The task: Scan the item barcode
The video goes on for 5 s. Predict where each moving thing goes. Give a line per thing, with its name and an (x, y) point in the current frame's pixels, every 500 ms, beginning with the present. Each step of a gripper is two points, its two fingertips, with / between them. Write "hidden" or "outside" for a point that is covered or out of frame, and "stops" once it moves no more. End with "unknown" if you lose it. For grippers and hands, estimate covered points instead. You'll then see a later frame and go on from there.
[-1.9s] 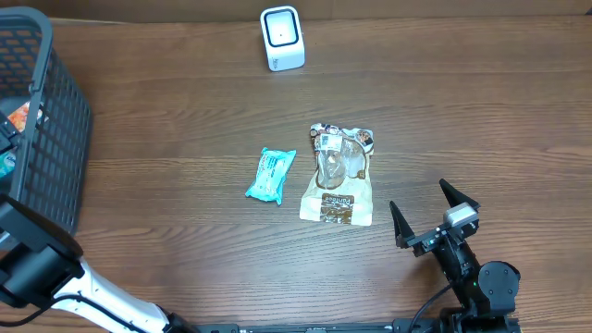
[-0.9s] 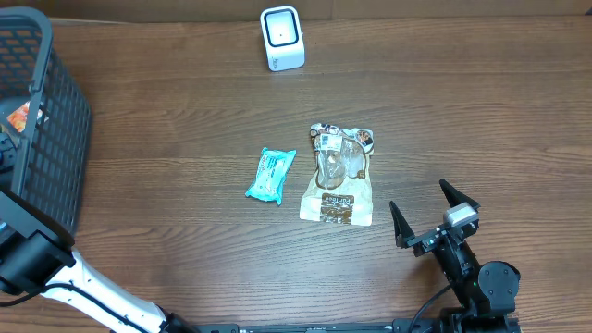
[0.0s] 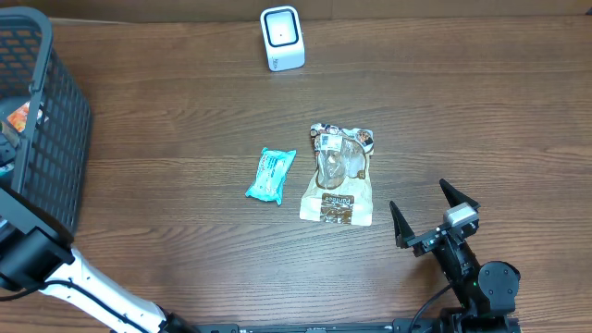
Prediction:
small teal tissue pack: (5, 167) (5, 169) (5, 170) (5, 170) (5, 170) (5, 170) hidden hidden hidden (232, 131) (244, 160)
robot's left gripper: outside outside outside outside outside/(6, 155) outside/(9, 160) (4, 174)/(4, 174) outside (83, 80)/(83, 80) (234, 136)/(234, 136) (232, 164)/(250, 165)

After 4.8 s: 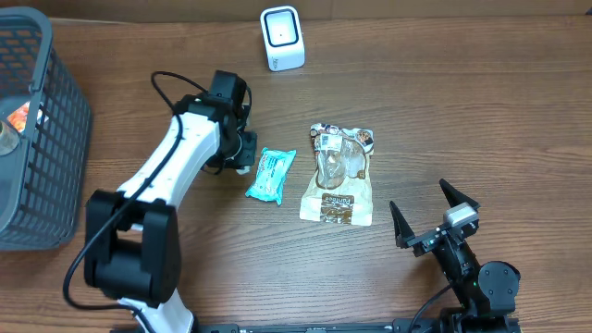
robot's left gripper: (240, 161)/(240, 161) (217, 167)/(259, 170) (152, 59)/(206, 53) outside outside outside outside outside/(8, 121) outside/(2, 125) outside/(4, 129) outside

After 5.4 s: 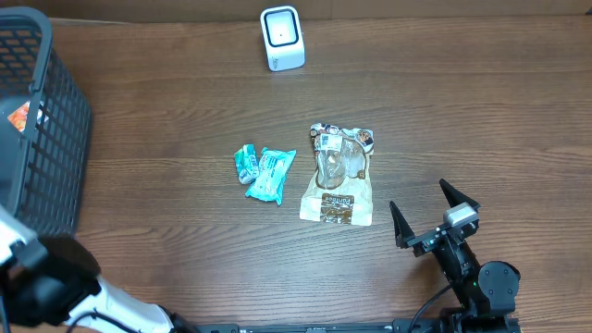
jar with green lid: hidden (2, 48) (139, 46) (206, 67) (264, 86) (279, 102) (288, 112) (292, 117) (291, 124) stops
robot's left gripper: outside outside (122, 45)/(147, 36) (209, 56)/(234, 54) (256, 75)/(278, 78) (272, 87)/(293, 91) (282, 101)/(301, 105) (285, 101)/(303, 105) (284, 114)/(302, 119) (274, 131)/(298, 138) (262, 134)/(302, 145)

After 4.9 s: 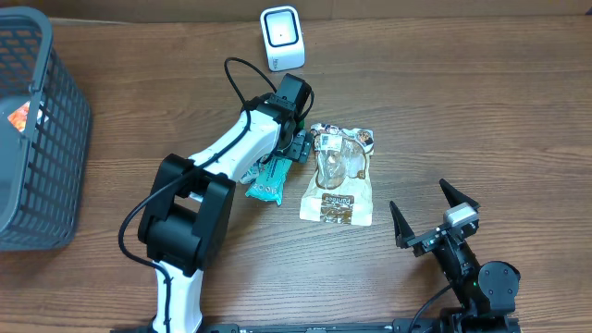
small orange packet: (26, 117) (26, 117) (26, 117) (26, 117) (26, 117) hidden hidden hidden hidden (26, 141) (26, 141)
robot's left gripper: (264, 140)/(300, 150) (249, 72)/(300, 84) outside/(10, 16) outside outside/(23, 90) (2, 117)/(40, 105) (20, 118)/(32, 115) (27, 119)/(28, 119) (26, 127)/(35, 121) (35, 133)/(35, 133) outside

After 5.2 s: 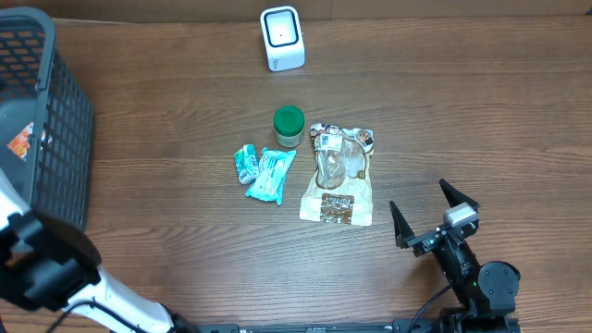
small orange packet: (26, 141) (26, 141) (26, 141) (26, 141) hidden hidden hidden (196, 96) (215, 155) (219, 172) (219, 172)
robot's left gripper: outside (8, 141)/(35, 125) (16, 152)/(42, 136) (22, 151)/(43, 138) (21, 145)/(35, 136) outside (70, 48)/(93, 39) (190, 115)/(210, 113) (195, 153)/(220, 151) (188, 148)/(229, 145) (131, 123)/(192, 122)

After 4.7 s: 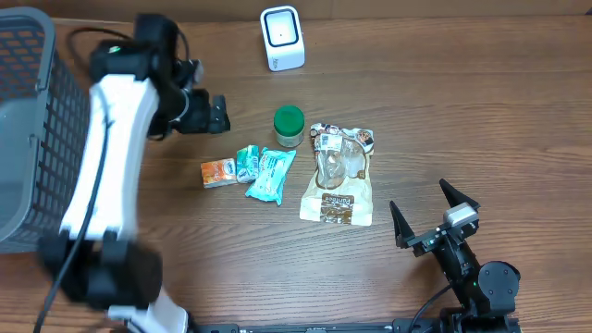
robot's left gripper: (174, 126)/(221, 124) (125, 127)/(187, 122) (131, 128)/(191, 120) (135, 129)/(194, 120) stops

